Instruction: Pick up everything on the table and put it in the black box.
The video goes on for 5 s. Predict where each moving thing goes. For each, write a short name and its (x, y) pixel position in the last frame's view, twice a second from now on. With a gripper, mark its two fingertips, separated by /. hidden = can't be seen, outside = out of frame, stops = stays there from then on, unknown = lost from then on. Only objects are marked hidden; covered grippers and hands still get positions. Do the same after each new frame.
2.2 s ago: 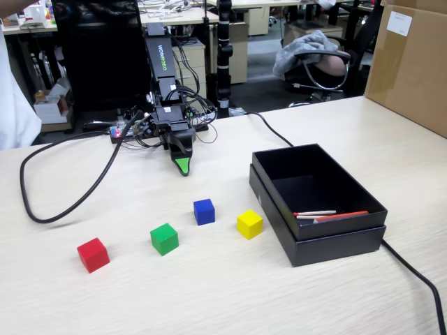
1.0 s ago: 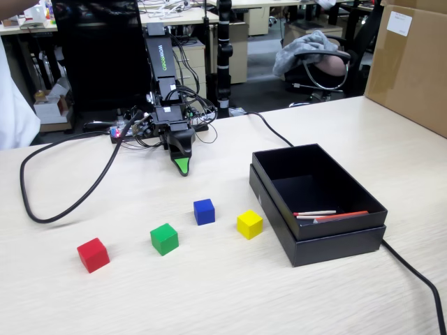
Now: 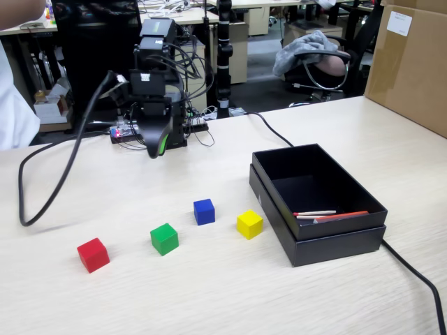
red cube: (93, 255) (93, 255) (93, 256) (92, 253) (163, 177) (243, 153) (290, 160) (290, 181) (291, 186) stops
black robot gripper: (161, 155)/(154, 158) (109, 208)/(90, 219) (95, 242)/(77, 262) (95, 250)/(86, 267) (157, 175)/(165, 188) (236, 150)/(251, 159) (283, 156)/(301, 164) (284, 171)/(305, 177) (269, 176)/(292, 179) (228, 196)/(244, 205) (187, 217)/(197, 231)

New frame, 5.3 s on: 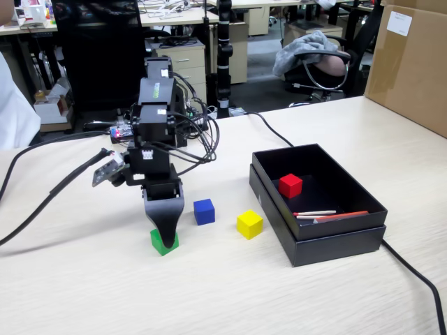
green cube: (164, 239) (162, 235) (208, 161) (270, 147) (285, 174) (285, 197) (283, 200) stops
blue cube: (204, 211) (204, 211) (204, 211) (204, 211) (204, 211) (204, 211) (204, 211) (204, 211) (204, 211) (211, 193) (233, 167)
black robot gripper: (163, 229)/(168, 247) (160, 233)/(161, 249) (201, 167)/(210, 174) (262, 151)/(280, 156) (277, 173)/(294, 184) (276, 184)/(300, 191) (242, 152)/(260, 151) (206, 182)/(215, 188) (200, 207)/(204, 221) (206, 192)/(210, 205) (220, 164)/(230, 171)

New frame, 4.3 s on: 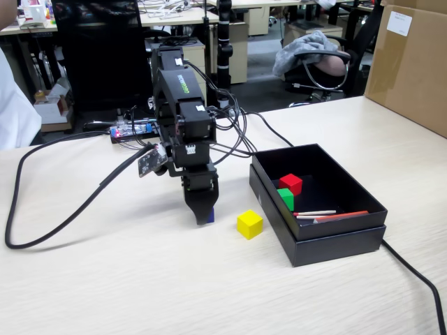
blue cube: (203, 211) (223, 166) (247, 168) (271, 171) (294, 173) stops
yellow cube: (249, 224) (249, 224) (249, 224) (249, 224) (249, 224) (249, 224) (249, 225) (248, 222) (254, 185) (273, 147) (288, 175)
black robot gripper: (200, 209)/(202, 225) (214, 167)/(223, 177) (228, 159)/(240, 163) (241, 151)/(258, 150) (255, 144)/(276, 137) (248, 172)/(269, 174) (241, 201)/(262, 212) (238, 218)/(253, 234) (246, 187)/(256, 198) (263, 151)/(278, 158) (277, 173)/(296, 185)

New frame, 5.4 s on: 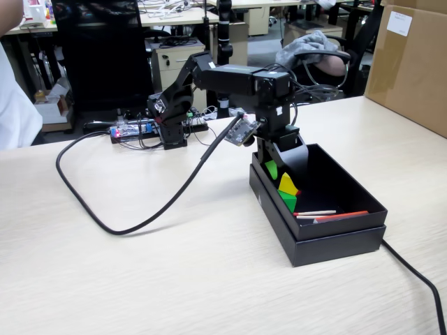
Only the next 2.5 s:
black robot gripper: (275, 179)/(300, 188) (232, 166)/(246, 171) (189, 152)/(191, 153) (184, 169)/(185, 170) (184, 174)/(185, 176) (184, 174)/(185, 176)

